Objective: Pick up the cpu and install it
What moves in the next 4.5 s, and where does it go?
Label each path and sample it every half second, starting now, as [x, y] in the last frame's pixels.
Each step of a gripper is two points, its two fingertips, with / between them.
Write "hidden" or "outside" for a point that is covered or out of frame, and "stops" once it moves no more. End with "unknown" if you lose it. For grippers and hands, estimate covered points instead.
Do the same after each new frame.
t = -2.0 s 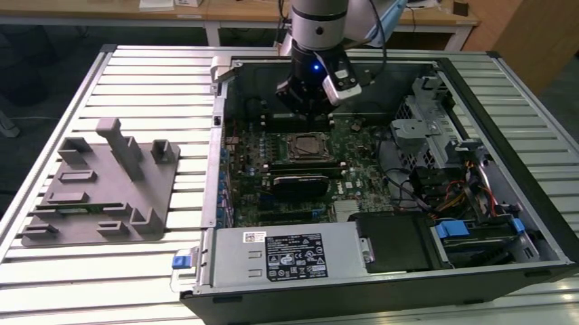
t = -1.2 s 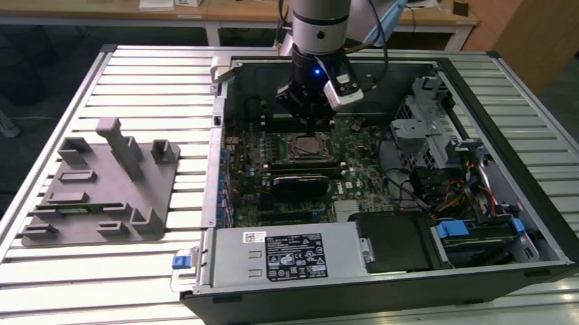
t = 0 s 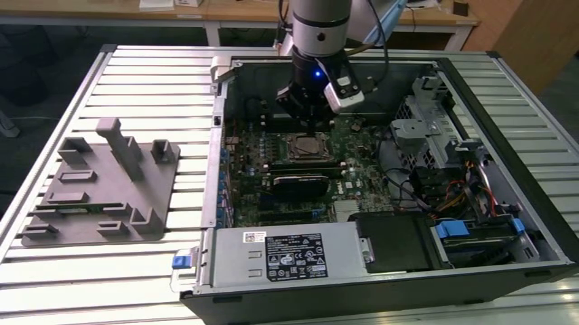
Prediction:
gripper: [310, 134]/[309, 134] [310, 136]/[310, 136] [310, 138]/[310, 138] [311, 141]/[310, 141] [311, 145]/[311, 145] [311, 148]/[311, 148] [311, 150]/[310, 150] [308, 151]/[308, 151] stops

